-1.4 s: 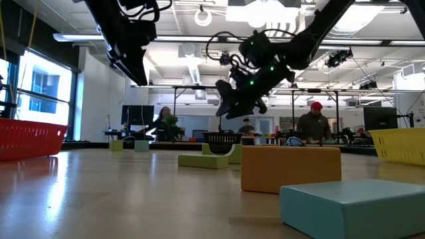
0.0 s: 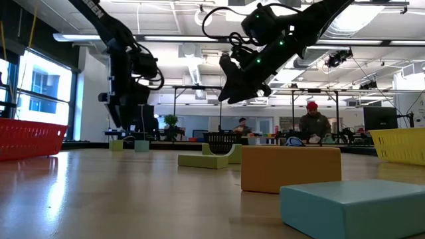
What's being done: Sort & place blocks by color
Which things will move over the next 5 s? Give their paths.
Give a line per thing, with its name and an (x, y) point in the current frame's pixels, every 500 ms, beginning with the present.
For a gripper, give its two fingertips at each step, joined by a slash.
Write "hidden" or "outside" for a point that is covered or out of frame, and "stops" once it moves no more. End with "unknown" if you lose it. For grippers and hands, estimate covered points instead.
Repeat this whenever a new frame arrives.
small green block: (116, 145) (115, 145) (115, 145) (114, 145) (114, 145) (113, 145) (112, 145) (113, 144) (132, 118) (157, 84) (171, 54)
robot's left gripper: (118, 127)/(124, 129) (115, 136)/(120, 139) (112, 137)/(118, 140) (114, 139)/(120, 142) (113, 138)/(119, 142) (113, 142)/(119, 146) (112, 145)/(117, 150) (110, 145)/(112, 148) (132, 128)/(135, 127) (161, 87)/(161, 80) (176, 58)/(175, 49)
robot's right gripper: (219, 101)/(227, 103) (219, 102)/(228, 105) (219, 102)/(228, 105) (220, 102)/(228, 105) (219, 102)/(228, 105) (219, 102)/(227, 105) (221, 105)/(229, 107) (219, 104)/(227, 107) (215, 102)/(222, 105) (199, 83)/(204, 84) (190, 58)/(194, 54)

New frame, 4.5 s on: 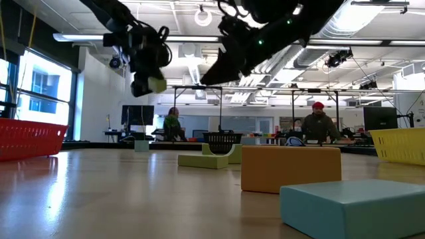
small green block: (157, 84) (171, 54) (183, 40) (195, 31) (206, 49) (216, 67) (244, 90) (290, 97) (343, 95) (379, 94) (410, 94)
robot's left gripper: (161, 87)/(161, 80) (176, 58)/(175, 49) (191, 45)/(189, 35) (202, 34)/(200, 24) (207, 39)/(204, 23) (206, 61)/(206, 47) (192, 85)/(194, 77) (191, 87)/(193, 80) (196, 81)/(195, 73) (197, 75)/(193, 66) (190, 80)/(185, 71)
robot's right gripper: (199, 83)/(204, 84) (190, 58)/(194, 54) (188, 40)/(193, 35) (189, 37)/(195, 32) (193, 39)/(196, 36) (208, 72)/(212, 70) (237, 103)/(241, 101) (290, 100)/(295, 97) (346, 101)/(353, 97) (397, 103)/(405, 98) (404, 102)/(415, 97)

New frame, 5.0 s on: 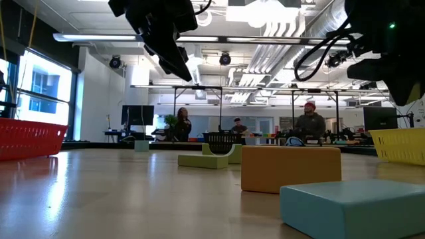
robot's left gripper: (190, 80)/(185, 71) (190, 80)/(185, 71) (191, 79)/(186, 71) (191, 79)/(186, 71) (190, 79)/(185, 71) (190, 81)/(185, 75) (190, 82)/(186, 76) (192, 82)/(188, 77) (196, 79)/(193, 74) (195, 82)/(193, 80) (178, 90)/(176, 89)
robot's right gripper: (404, 102)/(415, 97) outside outside outside (422, 119)/outside outside outside (424, 121)/outside (406, 122)/outside (342, 87)/(361, 91) (291, 76)/(304, 83)

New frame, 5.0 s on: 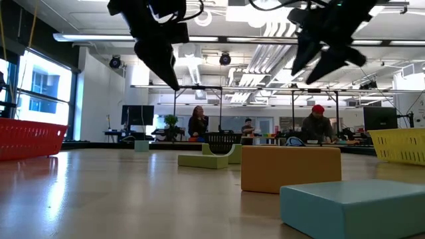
small orange cube: hidden hidden hidden hidden hidden hidden hidden hidden (273, 151) (249, 131) (229, 119)
robot's left gripper: (178, 90)/(176, 89) (167, 94)/(168, 93) (167, 95)/(168, 94) (167, 94)/(168, 94) (167, 94)/(168, 94) (167, 95)/(168, 94) (167, 94)/(167, 94) (167, 94)/(167, 94) (167, 94)/(167, 94) (166, 95)/(167, 94) (159, 98)/(162, 97)
robot's right gripper: (291, 76)/(304, 83) (255, 53)/(265, 63) (254, 73)/(267, 78) (251, 97)/(267, 102) (253, 106)/(272, 111) (255, 127)/(275, 130) (257, 142)/(277, 142) (260, 157)/(280, 156) (264, 158)/(274, 157) (240, 134)/(248, 135) (217, 119)/(224, 121)

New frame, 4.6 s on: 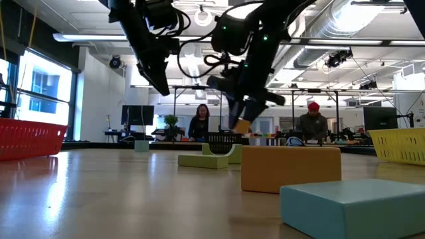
small orange cube: (242, 126) (226, 118) (225, 122) (225, 127) hidden hidden hidden hidden hidden hidden hidden
robot's left gripper: (166, 95)/(168, 94) (158, 98)/(162, 97) (138, 100)/(140, 99) (125, 96)/(121, 94) (109, 91)/(98, 88) (79, 82)/(53, 76) (7, 66)/outside outside outside outside outside
robot's right gripper: (231, 129)/(239, 130) (218, 118)/(224, 119) (217, 121)/(223, 123) (217, 127)/(224, 129) (214, 124)/(222, 128) (201, 97)/(207, 101) (201, 77)/(207, 80) (206, 82)/(213, 86) (205, 82)/(211, 86) (202, 80)/(208, 84) (208, 84)/(214, 88)

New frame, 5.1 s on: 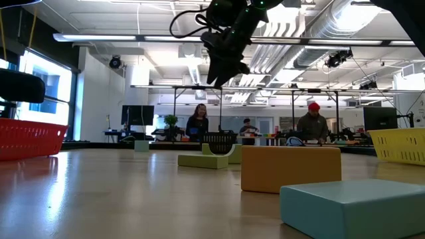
flat blue block: hidden hidden (19, 53) (26, 75) (23, 87) hidden hidden hidden hidden hidden hidden
robot's left gripper: outside outside (33, 51)/(20, 50) (17, 84)/(15, 85) (12, 96)/(17, 97) (8, 99)/(15, 99) (12, 101)/(20, 103) (16, 101)/(19, 102) (29, 101)/(29, 102) (35, 101)/(35, 102) (39, 100)/(39, 102)
robot's right gripper: (209, 84)/(215, 88) (215, 84)/(221, 87) (228, 85)/(231, 89) (235, 85)/(238, 87) (260, 117)/(260, 117) (251, 121)/(249, 121) (237, 117)/(236, 118) (229, 115)/(225, 114) (229, 128)/(224, 127) (226, 144)/(222, 141) (233, 165)/(229, 162)

